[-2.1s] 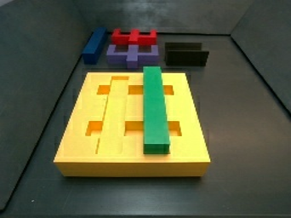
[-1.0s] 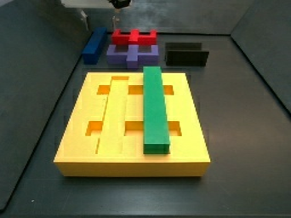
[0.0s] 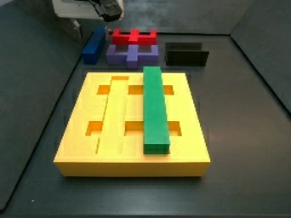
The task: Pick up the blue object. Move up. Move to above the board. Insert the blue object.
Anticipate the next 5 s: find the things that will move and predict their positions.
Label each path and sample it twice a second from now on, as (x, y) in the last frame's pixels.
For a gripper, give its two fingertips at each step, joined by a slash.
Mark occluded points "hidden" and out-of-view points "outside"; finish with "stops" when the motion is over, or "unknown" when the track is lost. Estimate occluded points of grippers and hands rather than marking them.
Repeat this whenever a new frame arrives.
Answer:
robot gripper: (80, 39)/(107, 40) (79, 42)/(105, 43) (79, 42)/(105, 43) (79, 42)/(105, 43) (79, 42)/(105, 43) (83, 43)/(109, 44) (84, 45)/(108, 45) (88, 44)/(103, 44) (88, 43)/(103, 43) (89, 41)/(103, 42) outside

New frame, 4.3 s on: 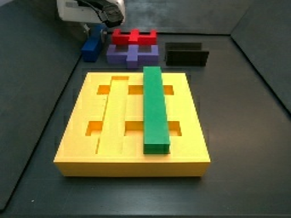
blue rectangular bar: (94, 42) hidden hidden hidden hidden hidden hidden hidden (107, 30) (109, 59) (110, 88)
robot gripper: (89, 41)/(103, 42) outside outside outside outside outside outside outside (98, 28)/(130, 28) (99, 56)/(128, 56) (100, 84)/(127, 85)

